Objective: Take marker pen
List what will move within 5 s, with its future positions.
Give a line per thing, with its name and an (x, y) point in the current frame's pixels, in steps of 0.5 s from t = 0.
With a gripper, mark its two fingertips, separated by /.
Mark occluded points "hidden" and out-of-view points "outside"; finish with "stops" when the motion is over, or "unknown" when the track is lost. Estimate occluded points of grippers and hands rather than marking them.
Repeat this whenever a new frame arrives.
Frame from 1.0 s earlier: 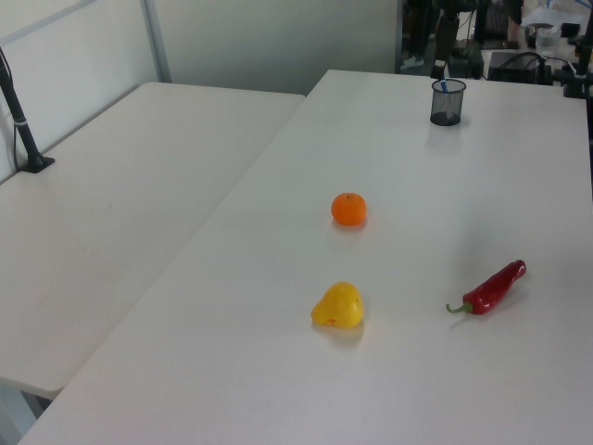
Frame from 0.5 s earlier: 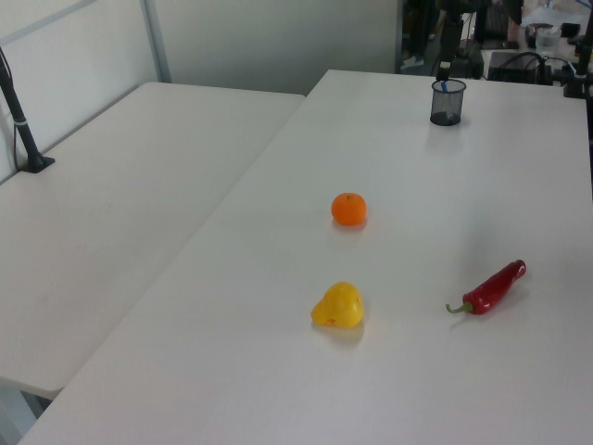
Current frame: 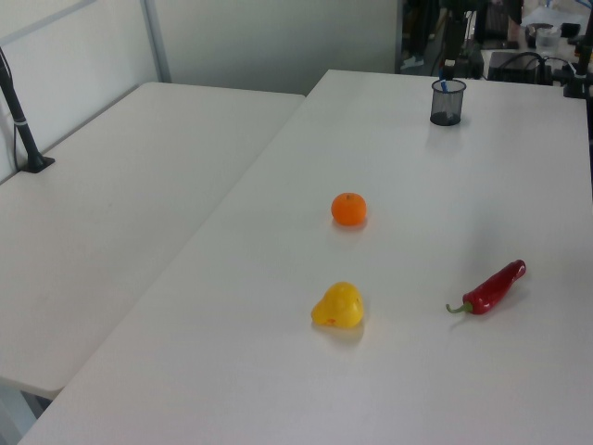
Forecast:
black robot gripper: (447, 78)/(453, 65) (456, 57)/(464, 47) (451, 39)/(462, 30) (438, 33)/(450, 25) (431, 39)/(444, 32) (435, 49)/(448, 42) (438, 58)/(451, 52) (438, 72)/(451, 65) (439, 81)/(449, 74) (441, 79)/(446, 74) (440, 72)/(446, 67)

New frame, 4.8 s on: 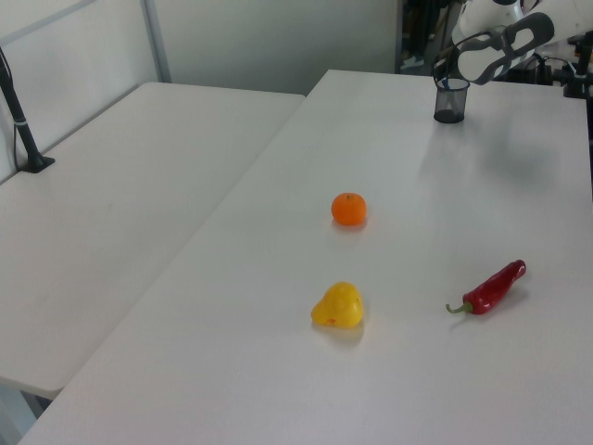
blue and white marker pen: (449, 95) (448, 77) (443, 49) (436, 60) (428, 107) (421, 165) (416, 217) (411, 250) (409, 259) stops
black robot gripper: (440, 79)/(446, 74) (441, 57)/(446, 53) (436, 30)/(440, 27) (424, 40)/(428, 36) (404, 93)/(409, 86) (394, 159)/(398, 149) (389, 211)/(392, 202) (383, 246)/(386, 236) (379, 246)/(385, 229) (372, 223)/(381, 202) (411, 153)/(424, 132)

